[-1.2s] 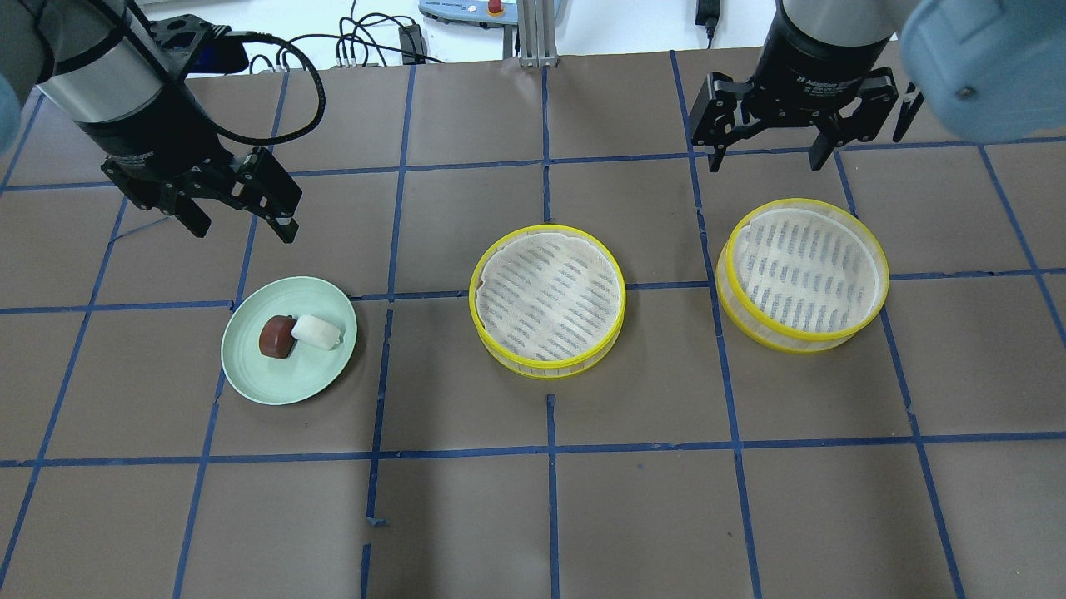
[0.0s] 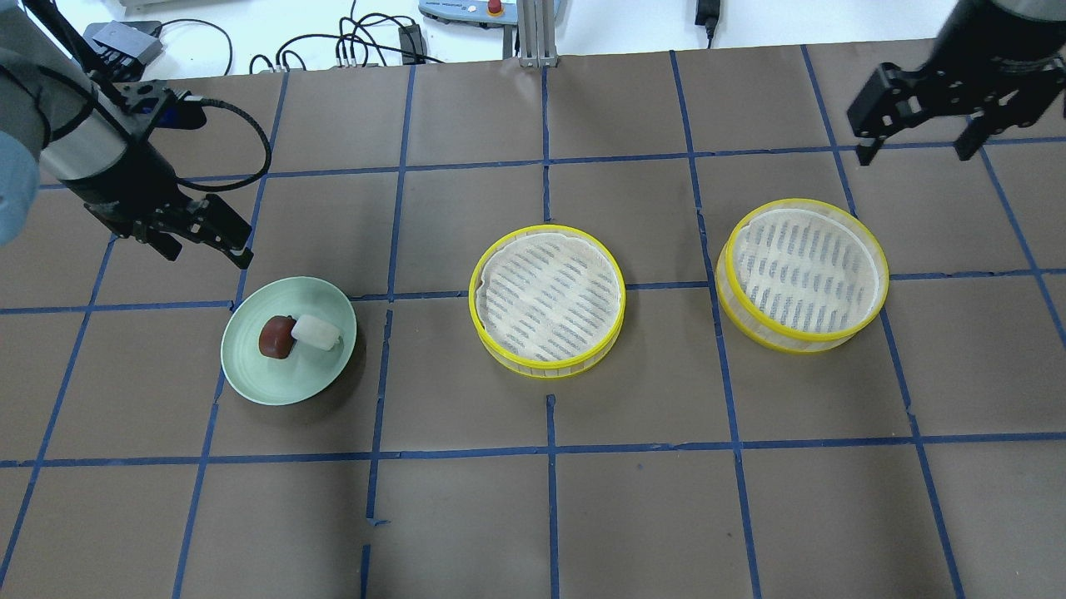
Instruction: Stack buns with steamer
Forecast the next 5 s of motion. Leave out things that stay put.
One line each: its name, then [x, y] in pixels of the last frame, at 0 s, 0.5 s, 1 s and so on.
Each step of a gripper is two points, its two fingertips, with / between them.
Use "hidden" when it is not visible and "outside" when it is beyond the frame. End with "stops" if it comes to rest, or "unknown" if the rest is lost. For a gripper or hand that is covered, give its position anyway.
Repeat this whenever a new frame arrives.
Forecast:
white bun: [316, 333] [316, 333] [316, 333] [316, 333] [327, 330] [351, 305] [411, 282] [495, 270] [526, 256] [526, 255] hidden
yellow-rimmed steamer tray: [803, 275] [803, 275] [803, 275] [803, 275] [803, 276] [805, 285] [808, 288] [776, 257] [683, 247] [626, 255] [559, 270]
robot's left gripper: [182, 256]/[248, 263] [237, 283]/[292, 286] [279, 314]/[332, 316] [296, 331]/[343, 332] [311, 335]/[324, 336] [344, 309]/[347, 309] [440, 278]/[443, 277] [511, 277]/[516, 276] [473, 257]/[518, 254] [331, 244]/[389, 251] [263, 307]/[320, 316]
robot's right gripper: [861, 159]/[954, 155] [973, 209]/[1058, 205] [903, 262]/[969, 259] [863, 280]/[922, 279] [857, 283]/[897, 283] [873, 283]/[879, 283] [881, 271]/[886, 271] [858, 232]/[864, 232] [759, 239]/[764, 239] [680, 255]/[686, 256] [637, 269]/[643, 269]

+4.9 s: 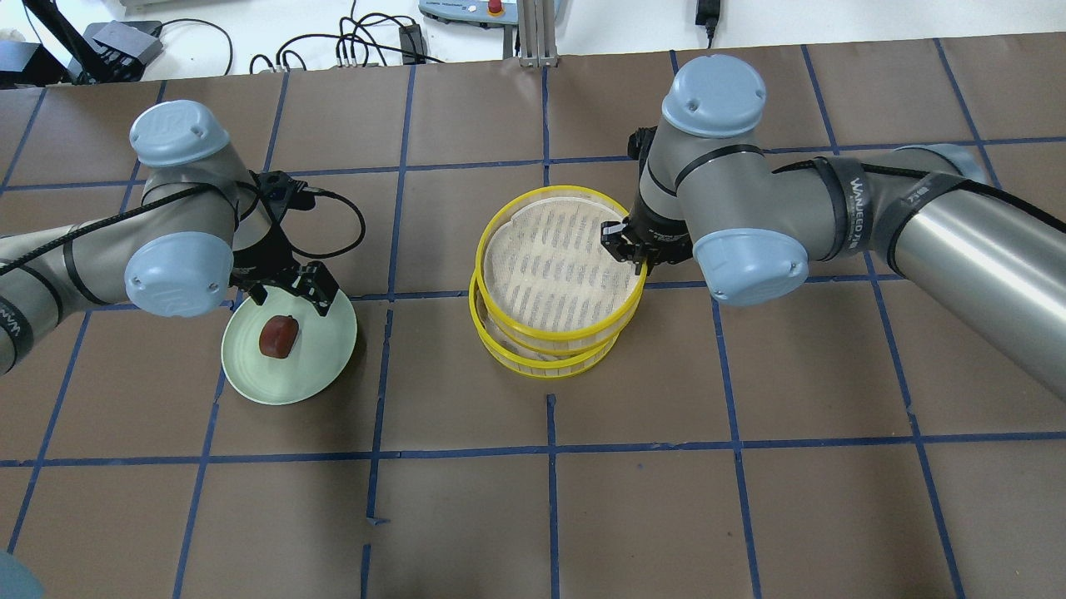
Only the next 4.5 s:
brown bun: [278, 336] [279, 338] [280, 339] [281, 319] [296, 274] [399, 264] [513, 258] [529, 251] [541, 245] [554, 238]
robot's left gripper: [268, 301]/[325, 311] [249, 322]/[303, 330] [268, 333]/[295, 336] [263, 298]/[270, 299] [328, 257]/[334, 257] [483, 254]/[488, 252] [504, 254]/[543, 242] [485, 245]/[550, 231] [347, 204]/[414, 199] [205, 205]/[288, 201]
robot's right gripper: [639, 269]/[646, 269] [627, 275]/[633, 275] [621, 282]/[627, 282] [612, 278]/[638, 279] [635, 219]/[706, 225] [722, 199]/[812, 203] [736, 198]/[830, 202] [745, 187]/[843, 190] [744, 171]/[842, 175] [747, 167]/[844, 169]

